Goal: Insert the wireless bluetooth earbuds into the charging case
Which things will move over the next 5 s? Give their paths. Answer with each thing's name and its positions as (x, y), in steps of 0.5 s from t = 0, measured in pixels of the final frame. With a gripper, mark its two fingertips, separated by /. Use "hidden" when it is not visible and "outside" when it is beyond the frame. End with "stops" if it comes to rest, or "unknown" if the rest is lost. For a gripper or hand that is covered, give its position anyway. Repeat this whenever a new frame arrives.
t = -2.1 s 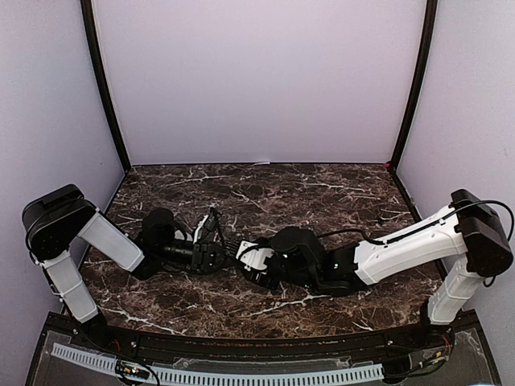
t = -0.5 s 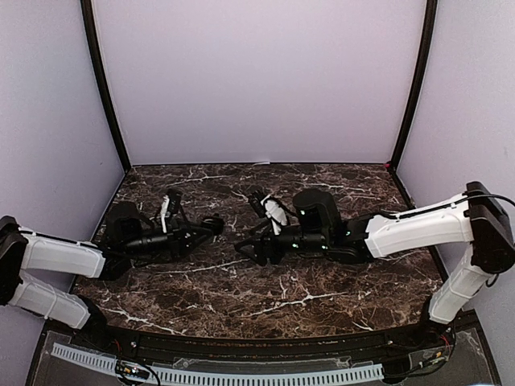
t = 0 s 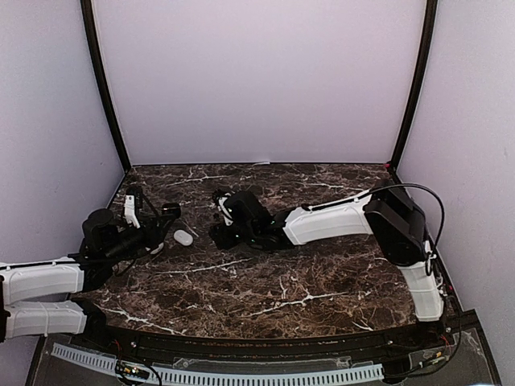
robot's right gripper: (211, 233)/(230, 224) (210, 228)/(230, 220) (211, 220)/(227, 214) (215, 216)/(222, 214) (250, 236)/(255, 234) (259, 252)/(277, 243) (217, 234)/(237, 225) (214, 221)/(232, 215) (219, 216)/(230, 213) (222, 216)/(230, 213) (226, 216)/(231, 214)

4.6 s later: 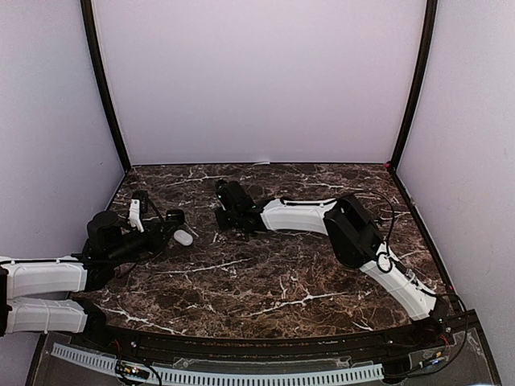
black charging case: (175, 217) (175, 217) (175, 218) (176, 219) (180, 223) (193, 230) (218, 241) (234, 243) (246, 249) (248, 255) (250, 260)
first black earbud: hidden hidden hidden hidden hidden hidden (291, 258) (282, 262) (271, 264) (262, 264) (256, 264)
robot's left gripper: (171, 223)/(176, 223) (171, 223)/(176, 223) (171, 223)/(176, 223) (172, 224)/(177, 225) (174, 226)/(179, 226) (188, 234)/(192, 236) (212, 245)/(214, 249) (229, 246)/(230, 250) (240, 252)/(240, 257) (244, 260)/(243, 266) (246, 262)/(245, 268)
robot's right gripper: (223, 216)/(230, 213) (228, 217)/(233, 215) (256, 229)/(260, 227) (293, 255)/(297, 253) (301, 263)/(305, 261) (301, 269)/(316, 263) (291, 258)/(304, 249) (282, 262)/(301, 242) (271, 264)/(280, 245) (258, 264)/(266, 246) (257, 267)/(264, 249)

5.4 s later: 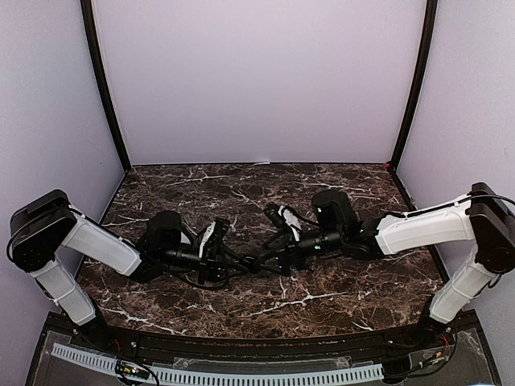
first black earbud: (255, 262) (256, 261) (257, 263) (257, 262) (256, 254) stops
robot's right gripper: (256, 264)/(263, 247) (259, 255)/(269, 240) (264, 253)/(273, 238) (283, 249)/(297, 237) (301, 242)/(315, 234) (307, 260)/(317, 253) (322, 267)/(322, 267) (306, 273)/(307, 273) (291, 273)/(294, 271) (305, 261)/(315, 254) (292, 262)/(301, 259)

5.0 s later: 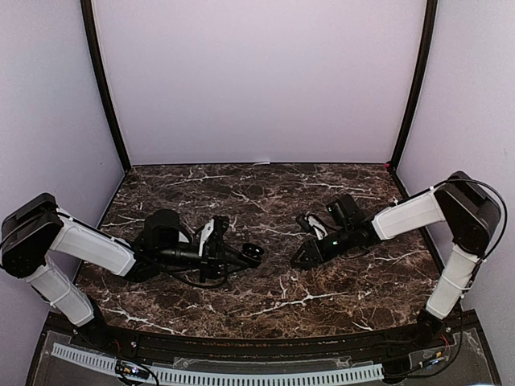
robot's right gripper: (292, 262)/(301, 259) (297, 266)/(305, 264) (304, 267)/(313, 264) (310, 277)/(320, 270) (308, 283)/(319, 273) (306, 273)/(315, 266) (302, 272)/(308, 266) (304, 269)/(308, 265) (305, 271)/(314, 265) (304, 272)/(312, 266) (298, 267)/(309, 260)

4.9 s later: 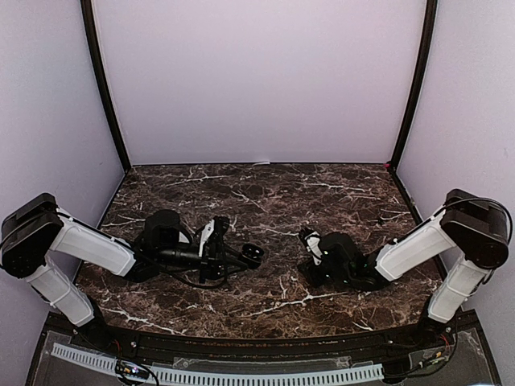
robot's right gripper: (298, 267)/(309, 260) (299, 262)/(313, 253) (306, 269)/(318, 260) (303, 271)/(311, 265) (305, 273)/(313, 267) (312, 266)/(323, 259) (314, 278)/(327, 269) (308, 277)/(320, 269) (305, 274)/(314, 268) (302, 273)/(310, 267) (303, 273)/(310, 267)

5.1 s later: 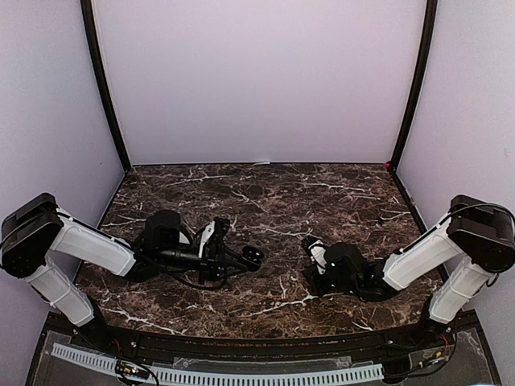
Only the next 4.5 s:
black charging case: (253, 257) (253, 257) (252, 257) (247, 262) (238, 270) (236, 278) (237, 280) stops
first black earbud: (255, 254) (255, 254) (254, 255) (249, 260) (241, 270) (239, 278) (239, 281) stops
second black earbud: hidden hidden hidden (291, 273) (274, 281) (266, 287) (260, 288) (254, 287) (248, 286) (245, 286)
robot's left gripper: (245, 262)/(245, 269) (245, 262)/(245, 269) (245, 262)/(245, 269) (237, 268)/(237, 275) (230, 270)/(230, 279) (230, 279)/(230, 289) stops
robot's right gripper: (303, 272)/(309, 268) (306, 272)/(310, 269) (307, 268)/(310, 265) (291, 272)/(294, 268) (272, 282)/(274, 278) (270, 290)/(272, 287) (262, 293)/(264, 290) (253, 288)/(256, 287) (247, 287)/(250, 286) (247, 290)/(250, 288)

